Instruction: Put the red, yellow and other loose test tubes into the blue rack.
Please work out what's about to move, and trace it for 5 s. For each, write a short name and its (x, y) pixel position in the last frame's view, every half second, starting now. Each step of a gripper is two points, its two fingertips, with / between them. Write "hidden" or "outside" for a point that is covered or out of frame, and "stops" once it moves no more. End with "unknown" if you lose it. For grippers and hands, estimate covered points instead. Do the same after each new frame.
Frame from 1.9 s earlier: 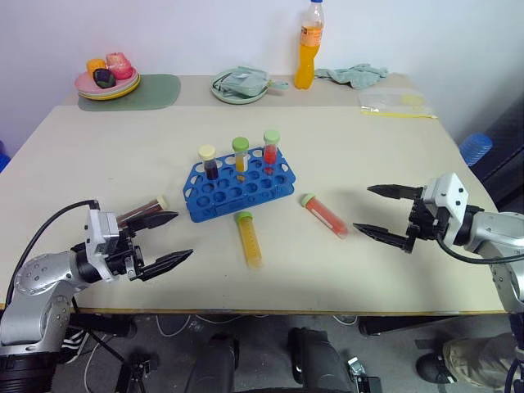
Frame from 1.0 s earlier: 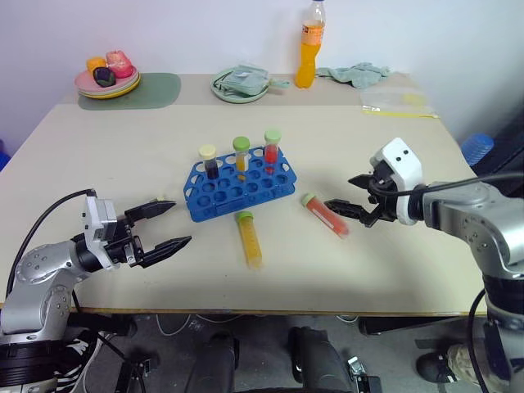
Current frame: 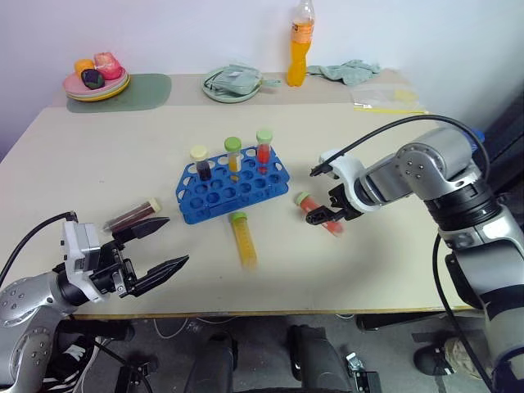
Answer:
red test tube with pale green cap: (318, 214) (317, 214) (318, 206) (278, 159) (261, 158) (261, 158) (267, 158) (267, 160) (267, 170) (270, 172) (272, 171)
left gripper: (170, 219)/(189, 256) (170, 220)/(192, 257) (169, 218)/(191, 255) (163, 207)/(185, 245) (159, 199)/(179, 236) (159, 197)/(180, 235) (158, 197)/(180, 234) (159, 195)/(179, 233) (156, 203)/(175, 240) (157, 211)/(176, 248) (175, 220)/(198, 252)
right gripper: (329, 194)/(305, 219) (327, 199)/(309, 219) (322, 200)/(310, 212) (283, 152)/(268, 163) (266, 152)/(250, 160) (267, 151)/(251, 158) (273, 151)/(257, 157) (272, 155)/(256, 160) (279, 152)/(253, 169) (310, 168)/(289, 195) (314, 175)/(299, 207)

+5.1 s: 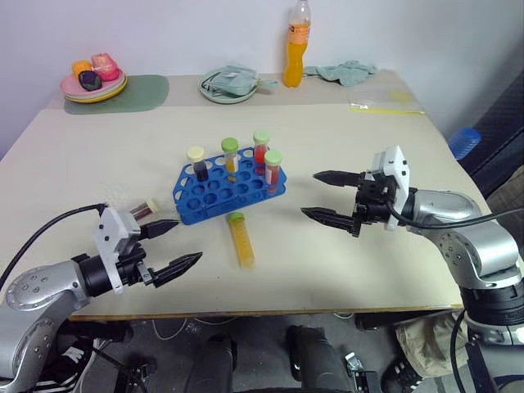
red test tube with pale green cap: (273, 171) (274, 171) (276, 171) (281, 171) stops
yellow test tube with green cap: (242, 241) (242, 241) (244, 240) (248, 240) (252, 240) (248, 241) (243, 242) (223, 239) (196, 252) (191, 255) (192, 255)
dark brown test tube with cream cap: (130, 216) (132, 215) (133, 214) (138, 214) (143, 212) hidden hidden hidden hidden hidden hidden
left gripper: (179, 222)/(203, 253) (176, 228)/(205, 246) (215, 222)/(248, 223) (215, 210)/(237, 210) (243, 216)/(264, 224) (242, 220)/(259, 227) (240, 224)/(254, 230) (224, 223)/(232, 229) (199, 232)/(213, 242) (193, 234)/(211, 244) (193, 237)/(205, 244)
right gripper: (313, 176)/(300, 209) (321, 178)/(310, 212) (316, 179)/(305, 212) (314, 185)/(305, 217) (308, 190)/(298, 223) (307, 191)/(297, 223) (306, 191)/(295, 223) (305, 192)/(295, 223) (305, 191)/(295, 223) (304, 189)/(293, 221) (302, 187)/(292, 219)

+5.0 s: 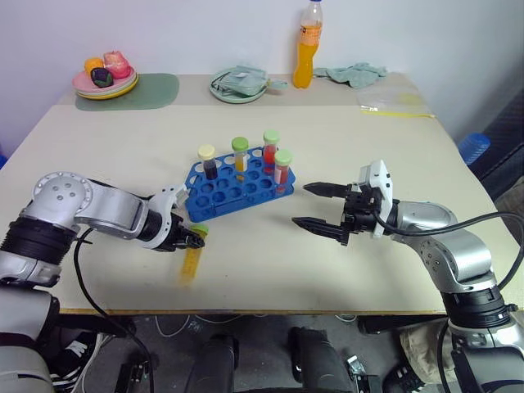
yellow test tube with green cap: (192, 255) (222, 223) (241, 165) (254, 157) (254, 171) (252, 176) (250, 181) (251, 183) (248, 183) (244, 183) (243, 183)
left gripper: (193, 237)/(205, 244) (225, 209)/(233, 216) (235, 151)/(251, 160) (249, 145)/(265, 154) (248, 160)/(263, 169) (245, 165)/(262, 174) (243, 169)/(261, 179) (223, 169)/(247, 188) (181, 180)/(201, 198) (140, 191)/(156, 208) (128, 206)/(140, 225)
right gripper: (302, 187)/(292, 219) (320, 199)/(315, 233) (330, 181)/(318, 211) (326, 169)/(308, 195) (328, 172)/(310, 198) (329, 170)/(310, 196) (330, 168)/(310, 194) (329, 167)/(308, 192) (325, 165)/(306, 192) (322, 164)/(303, 192) (320, 163)/(302, 190)

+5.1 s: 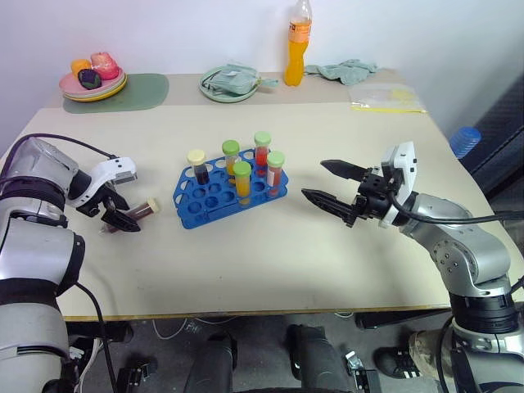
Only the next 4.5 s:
dark brown test tube with cream cap: (130, 216) (132, 218) (130, 177) (173, 160) (214, 170) (229, 181) (223, 183) (218, 186) (215, 190) (215, 192)
left gripper: (129, 210)/(141, 229) (130, 212)/(138, 224) (133, 173)/(138, 183) (171, 155)/(183, 164) (209, 163)/(224, 173) (222, 174)/(237, 185) (216, 176)/(231, 187) (208, 178)/(228, 192) (200, 181)/(227, 199) (179, 183)/(210, 204)
right gripper: (320, 163)/(301, 190) (320, 165)/(301, 192) (325, 170)/(307, 198) (326, 176)/(312, 211) (330, 177)/(316, 214) (333, 176)/(317, 212) (333, 174)/(317, 210) (332, 172)/(316, 208) stops

